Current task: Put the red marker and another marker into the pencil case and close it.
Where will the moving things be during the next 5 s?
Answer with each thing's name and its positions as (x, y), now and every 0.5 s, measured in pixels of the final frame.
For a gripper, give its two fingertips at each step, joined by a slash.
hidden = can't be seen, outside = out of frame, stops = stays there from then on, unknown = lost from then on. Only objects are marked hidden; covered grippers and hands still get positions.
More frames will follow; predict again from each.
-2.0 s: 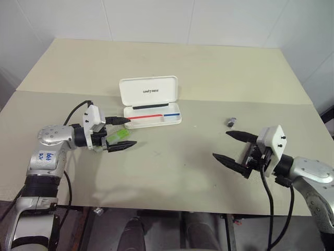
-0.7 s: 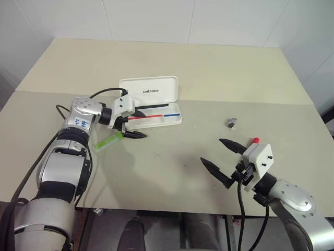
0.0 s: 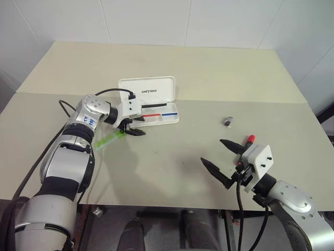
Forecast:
white pencil case: (150, 102) (150, 102) (163, 104) (171, 129) (178, 138) stops
red and black marker: (248, 153) (248, 153) (248, 153) (248, 153) (248, 153) (248, 153) (250, 153) (254, 155) (253, 153) (230, 139) (193, 139)
left gripper: (145, 120)/(146, 134) (146, 122)/(148, 127) (154, 129)/(155, 134) (162, 153)/(163, 158) (171, 159)/(171, 169) (179, 153)/(178, 180) (177, 142)/(174, 170) (162, 132)/(158, 160) (157, 131)/(153, 159) (144, 133)/(140, 159) (134, 134)/(132, 160)
right gripper: (219, 140)/(200, 157) (220, 135)/(202, 155) (234, 139)/(217, 159) (245, 139)/(229, 159) (247, 138)/(230, 157) (255, 136)/(234, 150) (260, 141)/(239, 147) (254, 145)/(238, 149) (248, 140)/(242, 143) (220, 129)/(216, 134) (180, 130)/(178, 139)

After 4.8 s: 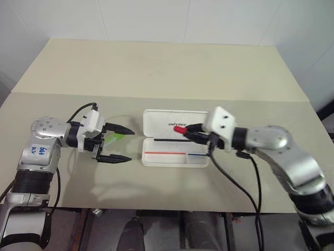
red and black marker: (197, 134) (186, 146) (181, 149) stops
green highlighter: (111, 140) (111, 140) (111, 140) (111, 140) (111, 140) (111, 135) (133, 114) (157, 132) (172, 151) (171, 152) (170, 156)
left gripper: (135, 133)/(132, 159) (133, 135)/(132, 161) (124, 132)/(126, 156) (111, 129)/(117, 149) (103, 130)/(110, 147) (105, 130)/(111, 140) (128, 111)/(132, 121) (152, 127)/(154, 139) (166, 145)/(168, 157) (166, 147)/(168, 158) (168, 148)/(169, 160)
right gripper: (185, 127)/(183, 134) (172, 135)/(172, 146) (175, 134)/(173, 155) (186, 129)/(181, 158) (194, 128)/(186, 155) (199, 128)/(190, 154) (214, 126)/(204, 152) (226, 133)/(217, 159) (233, 139)/(223, 164) (232, 140)/(221, 164) (232, 140)/(220, 165)

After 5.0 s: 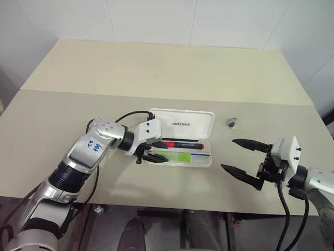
white pencil case: (178, 138) (178, 138) (178, 138) (176, 138) (174, 139) (174, 139) (171, 139) (168, 139) stops
red and black marker: (181, 146) (181, 146) (181, 146) (180, 146) (178, 146) (178, 146) (176, 146) (173, 146) stops
green highlighter: (170, 156) (169, 158) (169, 159) (167, 160) (165, 160) (165, 160) (163, 160) (160, 161) stops
small grey eraser: (231, 122) (231, 122) (231, 122) (229, 122) (227, 112) (217, 100) (214, 100) (212, 99) (210, 98) stops
left gripper: (168, 148)/(169, 160) (165, 138)/(166, 157) (164, 132)/(163, 158) (164, 131)/(161, 160) (163, 131)/(160, 160) (161, 130)/(159, 159) (160, 130)/(158, 159) (159, 130)/(157, 158) (157, 129)/(156, 158) stops
right gripper: (232, 140)/(220, 165) (244, 124)/(228, 143) (247, 115)/(227, 125) (239, 115)/(222, 120) (236, 112)/(228, 115) (239, 108)/(237, 109) (232, 103)/(223, 106) (225, 98)/(209, 103) (217, 97)/(199, 102) (213, 98)/(196, 103) (211, 99)/(200, 102)

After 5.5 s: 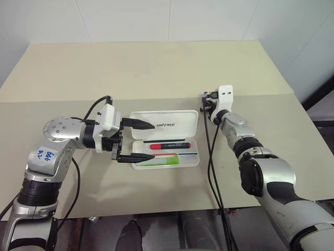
white pencil case: (168, 139) (168, 139) (172, 139) (174, 139) (174, 139) (174, 139) (174, 139) (174, 139) (176, 139) (178, 139) (178, 142)
red and black marker: (172, 146) (172, 146) (176, 146) (178, 146) (178, 146) (178, 146) (178, 146) (178, 146) (181, 146) stops
green highlighter: (160, 161) (160, 161) (164, 161) (165, 161) (165, 161) (165, 161) (165, 161) (165, 161) (167, 161) stops
small grey eraser: (205, 97) (215, 87) (224, 85) (212, 120) (200, 149) (197, 155) (198, 159) (198, 159) (200, 160) stops
left gripper: (155, 128)/(155, 157) (158, 126)/(157, 156) (162, 125)/(160, 154) (163, 126)/(160, 155) (157, 133)/(153, 161) (147, 139)/(144, 167) (141, 138)/(139, 167) (146, 122)/(146, 149) (150, 104)/(152, 127) (150, 96)/(151, 106) (155, 104)/(155, 106)
right gripper: (208, 99)/(205, 101) (217, 91)/(214, 93) (225, 90)/(223, 93) (218, 125)/(216, 128) (208, 150)/(208, 155) (203, 151)/(206, 160) (199, 150)/(207, 166) (208, 122)/(209, 148) (234, 102)/(220, 123) (250, 98)/(230, 114) (252, 103)/(237, 122)

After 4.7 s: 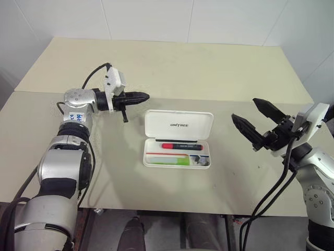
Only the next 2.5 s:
white pencil case: (178, 139) (178, 143) (178, 148) (178, 151) stops
left gripper: (149, 95)/(150, 97) (158, 109)/(159, 111) (168, 123)/(168, 126) (173, 134)/(173, 136) (173, 138)/(173, 140) (175, 129)/(175, 133)
right gripper: (253, 99)/(232, 115) (251, 106)/(240, 128) (250, 114)/(248, 141) (247, 119)/(248, 147) (242, 122)/(244, 151) (238, 125)/(240, 154)

